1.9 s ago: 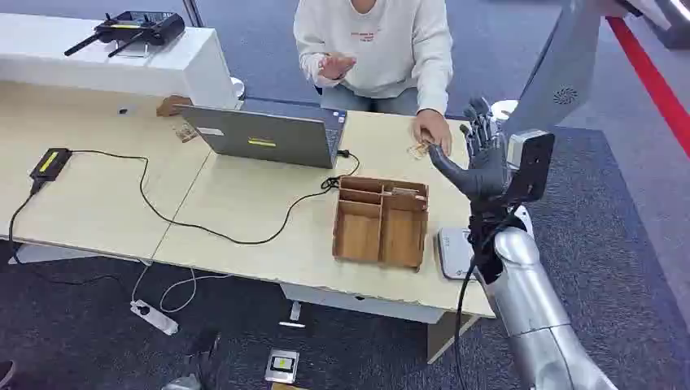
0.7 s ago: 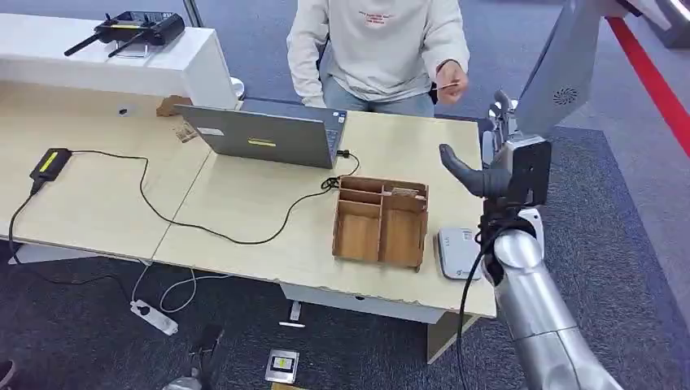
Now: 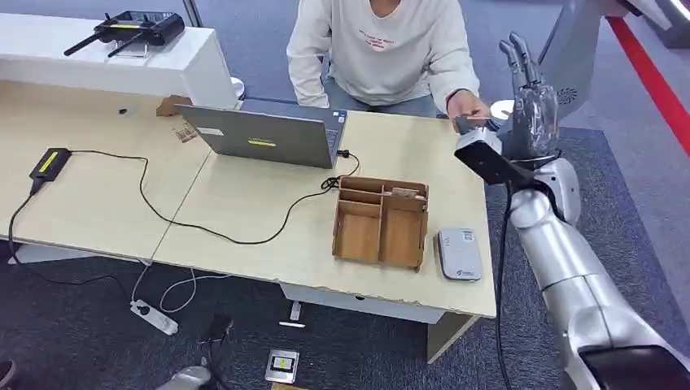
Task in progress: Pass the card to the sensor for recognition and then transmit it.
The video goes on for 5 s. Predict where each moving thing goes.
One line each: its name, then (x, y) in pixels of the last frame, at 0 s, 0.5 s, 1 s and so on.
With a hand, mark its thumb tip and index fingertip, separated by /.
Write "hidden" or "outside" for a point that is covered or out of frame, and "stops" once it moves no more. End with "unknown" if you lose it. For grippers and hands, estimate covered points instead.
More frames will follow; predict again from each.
tan printed card: (478, 117) (456, 129) (451, 139) hidden hidden hidden hidden hidden hidden hidden hidden
right robot hand: (459, 120)/(502, 43) (442, 135)/(445, 85) (442, 145)/(440, 98) (447, 150)/(445, 125) (452, 150)/(452, 139) (454, 145)/(451, 136) (466, 168)/(464, 158) (467, 196)/(465, 187) (448, 233)/(447, 224) (444, 239)/(443, 231) (444, 245)/(443, 237)
human hand on the left: (327, 113)/(323, 121) (328, 113)/(325, 121) (328, 113)/(325, 121) (328, 113)/(325, 121) (328, 113)/(325, 121) (329, 113)/(326, 121) (344, 107)/(341, 115) (365, 101)/(362, 110) stops
human hand on the right: (469, 114)/(474, 122) (453, 122)/(454, 133) (442, 134)/(449, 142) (440, 138)/(449, 144) (420, 119)/(424, 125) (382, 82)/(383, 90) (375, 86)/(377, 96) (370, 94)/(373, 101) stops

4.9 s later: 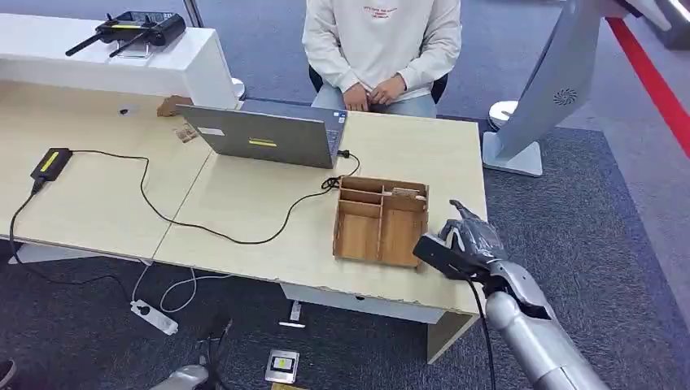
tan printed card: hidden hidden hidden hidden (480, 123) (454, 71) hidden hidden (431, 140) stops
right robot hand: (442, 245)/(441, 236) (450, 249)/(449, 241) (457, 246)/(456, 239) (466, 206)/(465, 196) (490, 123)/(488, 112) (463, 78)/(462, 65) (425, 101)/(423, 82) (413, 109)/(413, 65) (400, 116)/(403, 48) (393, 151)/(399, 80) (390, 194)/(399, 134)
left robot hand: (203, 337)/(231, 320) (201, 338)/(230, 320) (200, 338)/(230, 320) (200, 337)/(230, 318) (202, 332)/(233, 315) (209, 326)/(242, 309) (212, 323)/(244, 307) (209, 325)/(240, 308) (206, 326)/(237, 309) (204, 328)/(234, 311) (203, 330)/(232, 314)
human hand on the left: (368, 101)/(365, 111) (368, 102)/(365, 112) (368, 102)/(365, 112) (362, 103)/(360, 113) (338, 108)/(334, 116) (328, 111)/(325, 119) stops
human hand on the right: (370, 95)/(373, 103) (370, 95)/(373, 104) (370, 96)/(373, 105) (380, 86)/(382, 95) (427, 50)/(424, 67) (436, 74)/(432, 104) (413, 100)/(406, 121) (426, 107)/(423, 126) (438, 114)/(440, 130) (447, 125)/(458, 139) (452, 136)/(472, 149)

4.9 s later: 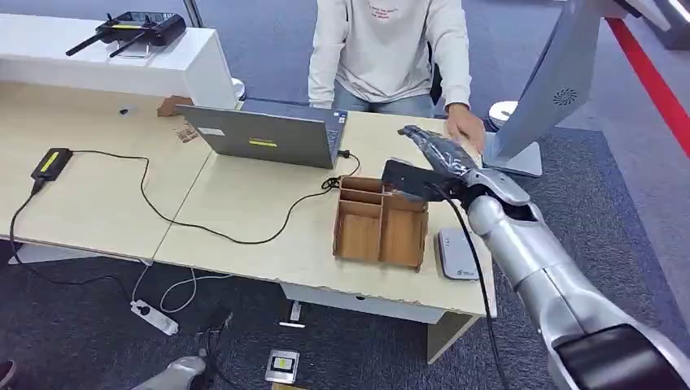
right robot hand: (390, 192)/(400, 131) (388, 201)/(394, 146) (385, 210)/(388, 160) (385, 211)/(387, 163) (386, 206)/(388, 159) (388, 201)/(390, 155) (399, 204)/(404, 161) (411, 205)/(416, 163) (411, 205)/(414, 163) (408, 206)/(410, 164) (405, 208)/(405, 166)
left robot hand: (203, 330)/(232, 314) (203, 331)/(233, 314) (203, 331)/(234, 314) (203, 331)/(235, 314) (204, 331)/(237, 313) (205, 330)/(239, 313) (205, 330)/(240, 313) (207, 330)/(242, 312) (209, 329)/(245, 310) stops

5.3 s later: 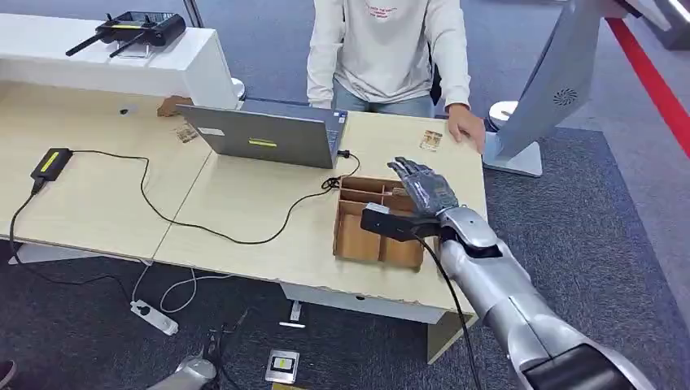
right robot hand: (392, 209)/(389, 165) (392, 208)/(390, 166) (394, 207)/(394, 166) (401, 206)/(403, 168) (408, 209)/(409, 170) (404, 208)/(403, 167) (390, 197)/(385, 149) (384, 197)/(376, 152) (385, 199)/(381, 157) (398, 203)/(399, 165) (407, 204)/(410, 170)

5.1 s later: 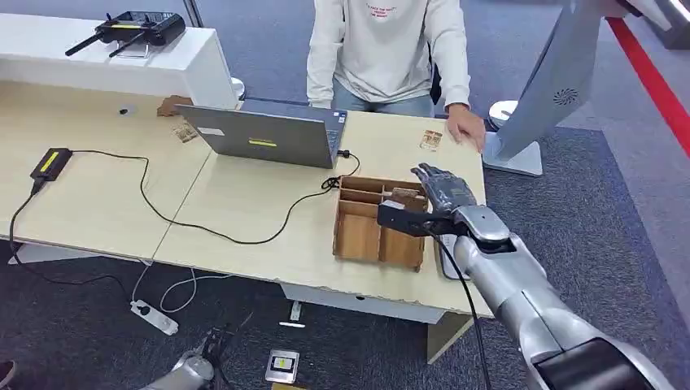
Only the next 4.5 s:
tan printed card: (404, 194) (404, 194) (404, 194) (406, 197) (397, 198) hidden hidden (398, 146) (412, 152) hidden
wooden desk organizer: (381, 222) (381, 222) (381, 222) (381, 228) (384, 236) stops
right robot hand: (409, 205)/(412, 170) (406, 205)/(408, 167) (405, 205)/(405, 166) (404, 203)/(404, 185) (394, 204)/(389, 194) (379, 165)/(374, 151) (385, 135)/(378, 123) (397, 156)/(395, 143) (404, 156)/(403, 126) (401, 127)/(406, 72)
human hand on the left: (331, 113)/(326, 121) (331, 113)/(326, 121) (331, 113)/(326, 121) (331, 113)/(326, 121) (331, 113)/(326, 121) (330, 112)/(326, 120) (328, 112)/(325, 120) (328, 112)/(325, 120) (329, 109)/(325, 116) (334, 99)/(328, 102)
human hand on the right: (458, 141)/(479, 150) (458, 141)/(479, 150) (458, 141)/(479, 150) (458, 141)/(479, 150) (458, 141)/(479, 150) (433, 119)/(454, 138) (374, 112)/(387, 123) (390, 135)/(398, 147) (408, 137)/(414, 151) (425, 120)/(433, 128)

